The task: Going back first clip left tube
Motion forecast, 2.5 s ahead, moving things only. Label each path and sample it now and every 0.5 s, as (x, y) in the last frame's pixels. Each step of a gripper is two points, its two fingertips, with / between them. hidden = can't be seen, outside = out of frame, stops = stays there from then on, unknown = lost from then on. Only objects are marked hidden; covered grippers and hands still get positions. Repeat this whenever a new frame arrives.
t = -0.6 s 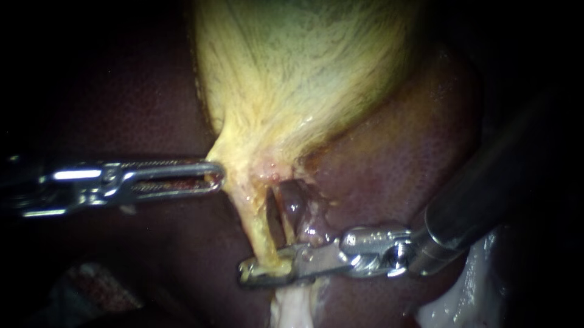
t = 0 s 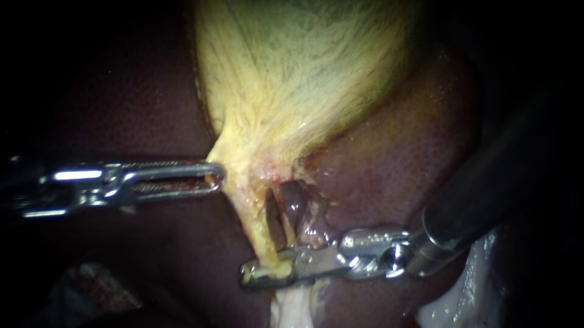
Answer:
translucent surgical clip: (271, 272) (272, 264) (273, 256) (273, 254) (275, 256) (276, 258)
thick pale duct: (261, 241) (262, 239) (263, 237) (268, 236) (274, 236) (281, 236)
left gripper: (222, 169)/(223, 179) (220, 169)/(221, 179) (219, 168)/(220, 178) (230, 167)/(231, 176) (250, 165)/(251, 174) (269, 164)/(271, 172)
right gripper: (244, 267)/(245, 283) (263, 248)/(263, 280) (283, 229)/(282, 276) (304, 213)/(303, 268) (325, 200)/(325, 256) (347, 186)/(347, 245)

